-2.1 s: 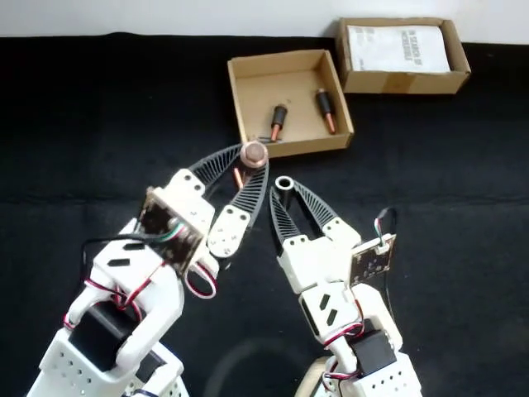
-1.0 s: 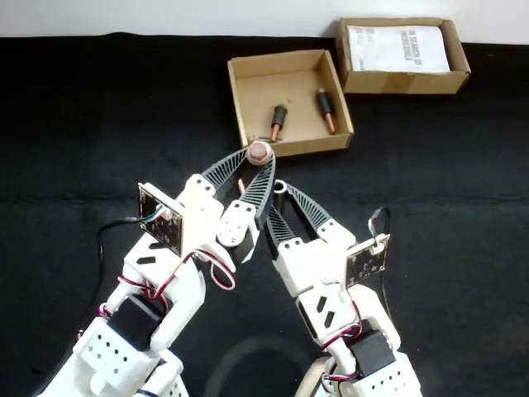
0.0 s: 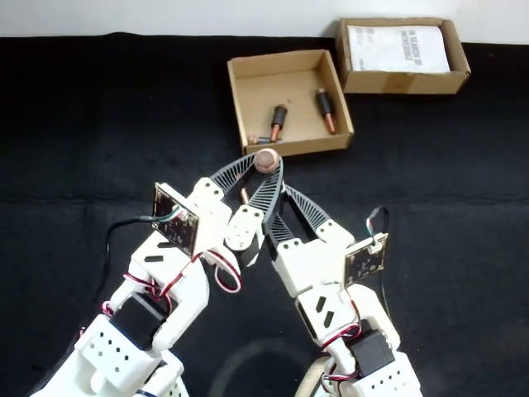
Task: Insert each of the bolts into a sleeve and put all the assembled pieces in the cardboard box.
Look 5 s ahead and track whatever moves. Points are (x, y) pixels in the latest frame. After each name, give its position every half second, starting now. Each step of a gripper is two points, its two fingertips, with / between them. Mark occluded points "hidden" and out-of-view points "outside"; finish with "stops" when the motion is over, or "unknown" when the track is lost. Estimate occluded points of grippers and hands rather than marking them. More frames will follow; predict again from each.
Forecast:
copper bolt: (264, 167) (266, 173) (273, 184) (281, 188) (278, 193) (293, 189) (312, 197) (317, 171) hidden hidden hidden
black sleeve: (279, 197) (279, 197) (279, 197) (279, 198) (277, 201) (293, 196) (312, 204) (317, 179) hidden hidden hidden
left gripper: (256, 154)/(281, 160) (258, 159)/(281, 166) (267, 169)/(287, 179) (270, 177)/(291, 191) (254, 187)/(279, 200) (205, 183)/(220, 187) (143, 191)/(150, 193) (134, 201)/(141, 203) (141, 215)/(148, 217) (145, 225)/(152, 225) (145, 226)/(152, 227)
right gripper: (266, 193)/(285, 185) (266, 193)/(287, 185) (267, 193)/(288, 185) (268, 193)/(290, 186) (264, 195)/(288, 187) (279, 188)/(304, 181) (298, 195)/(322, 193) (301, 169)/(326, 168) (298, 124)/(321, 122) (295, 100)/(317, 97) (293, 105)/(314, 103)

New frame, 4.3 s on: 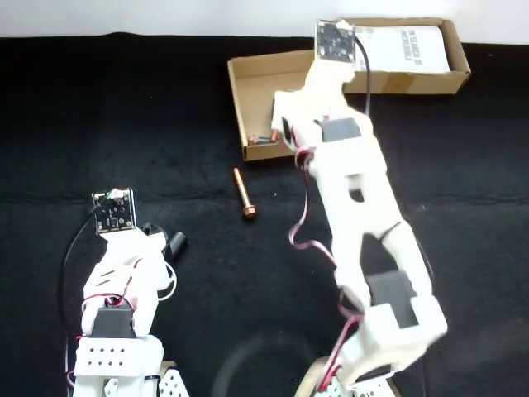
copper bolt with black sleeve: (279, 122) (278, 121) (277, 120) (276, 120) (256, 116) (252, 115) hidden (252, 115) stops
left gripper: (145, 224)/(152, 225) (145, 225)/(152, 226) (145, 227)/(152, 227) (145, 228)/(153, 229) (146, 231)/(174, 228) (83, 248)/(113, 235) (17, 302)/(37, 285) outside outside outside outside
right gripper: (296, 98)/(318, 95) (294, 103)/(315, 101) (291, 109)/(312, 106) (289, 113)/(310, 111) (272, 115)/(309, 112) (273, 95)/(312, 93) (219, 149)/(256, 145) (194, 196)/(229, 192) (178, 246)/(209, 241) (171, 245)/(202, 244) (165, 244)/(196, 247)

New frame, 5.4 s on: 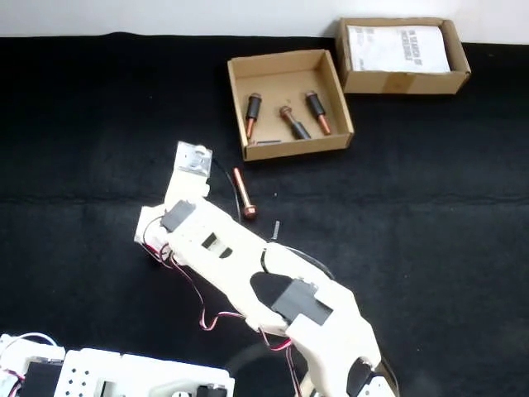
black sleeve: hidden hidden hidden hidden hidden hidden hidden (414, 203) (407, 209) (397, 216) (388, 224)
left gripper: outside outside outside outside outside outside outside (159, 176)/(185, 189) (181, 178)/(203, 193) (208, 180)/(226, 198) (235, 182)/(249, 202)
right gripper: (160, 243)/(190, 250) (157, 242)/(184, 253) (159, 239)/(180, 250) (158, 228)/(177, 237) (210, 147)/(230, 153) (269, 145)/(291, 150) (327, 167)/(350, 172) (385, 189)/(410, 194) (390, 201)/(415, 206) (381, 209)/(406, 214) (372, 218)/(397, 223)

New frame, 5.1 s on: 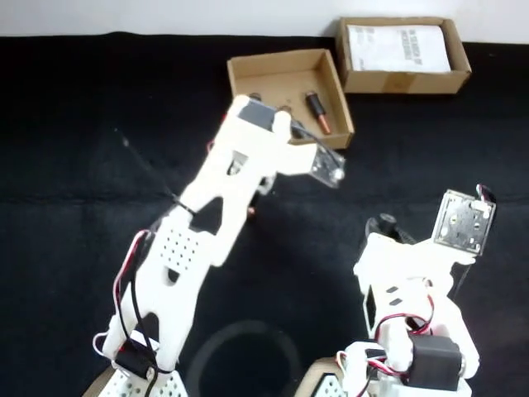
copper bolt: (245, 194) (245, 194) (245, 194) (251, 184) (272, 181) (300, 194) (303, 198) (303, 198) (302, 200) (302, 201) (294, 200)
black sleeve: (386, 225) (389, 228) (390, 231) (388, 235) (388, 235) (388, 234) (388, 231) (385, 236) (382, 237) (380, 237) (379, 241)
left gripper: (241, 182)/(254, 203) (237, 181)/(248, 202) (236, 181)/(245, 200) (245, 179)/(252, 189) (245, 169)/(253, 180) (246, 175)/(259, 188) (256, 190)/(275, 203) (267, 196)/(293, 190) (273, 196)/(297, 187) (278, 195)/(297, 187) (282, 189)/(297, 184)
right gripper: (370, 220)/(395, 225) (373, 223)/(397, 228) (374, 226)/(398, 231) (371, 231)/(396, 235) (371, 231)/(396, 235) (371, 229)/(396, 234) (372, 226)/(397, 231) (369, 231)/(393, 236) (367, 232)/(391, 237) (365, 232)/(388, 237) (364, 237)/(388, 241)

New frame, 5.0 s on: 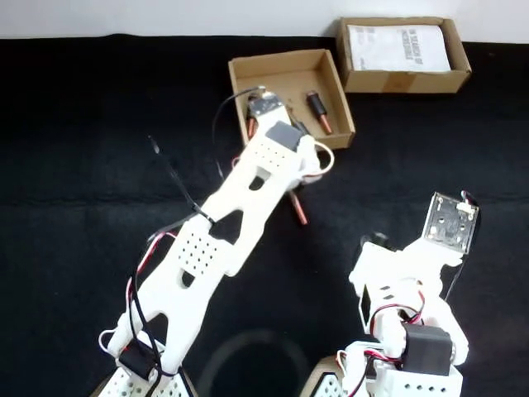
copper bolt: (294, 200) (290, 162) (281, 131) (249, 70) (204, 55) (206, 107) (247, 128) (281, 118) (281, 125) (284, 139) (286, 150)
black sleeve: (379, 241) (369, 233) (345, 212) (315, 196) (292, 191) (278, 190) hidden hidden hidden hidden hidden
left gripper: (282, 189)/(297, 184) (277, 146)/(293, 142) (271, 112)/(291, 111) (237, 59)/(263, 64) (191, 42)/(220, 57) (193, 95)/(222, 112) (236, 119)/(263, 133) (274, 110)/(297, 121) (274, 117)/(297, 129) (276, 130)/(299, 142) (279, 141)/(302, 153)
right gripper: (364, 237)/(388, 241) (354, 229)/(378, 232) (331, 207)/(355, 208) (301, 191)/(324, 191) (279, 188)/(301, 185) (264, 185)/(288, 182) (260, 183)/(285, 179) stops

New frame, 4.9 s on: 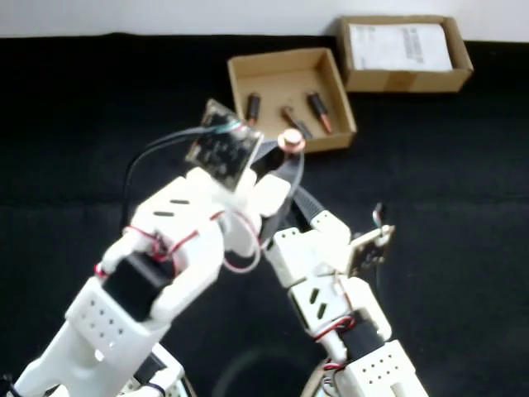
copper bolt: (286, 150) (286, 151) (286, 152) (286, 154) (284, 155) (281, 170) (280, 181) (280, 185) (297, 180) (323, 164) (339, 154)
black sleeve: hidden hidden hidden hidden hidden hidden (278, 189) (278, 191) (296, 186) (321, 171) (336, 160)
left gripper: (279, 141)/(302, 153) (279, 140)/(302, 152) (280, 138)/(302, 152) (281, 136)/(303, 151) (278, 139)/(300, 154) (272, 159)/(296, 176) (264, 172)/(301, 202) (238, 163)/(261, 182) (167, 155)/(179, 160) (126, 174)/(133, 175) (107, 189)/(112, 189)
right gripper: (260, 183)/(285, 179) (260, 183)/(285, 179) (260, 183)/(285, 179) (260, 183)/(284, 179) (260, 183)/(285, 179) (262, 183)/(288, 179) (264, 183)/(290, 180) (264, 183)/(291, 180) (281, 176)/(308, 176) (306, 160)/(334, 159) (322, 149)/(350, 148)

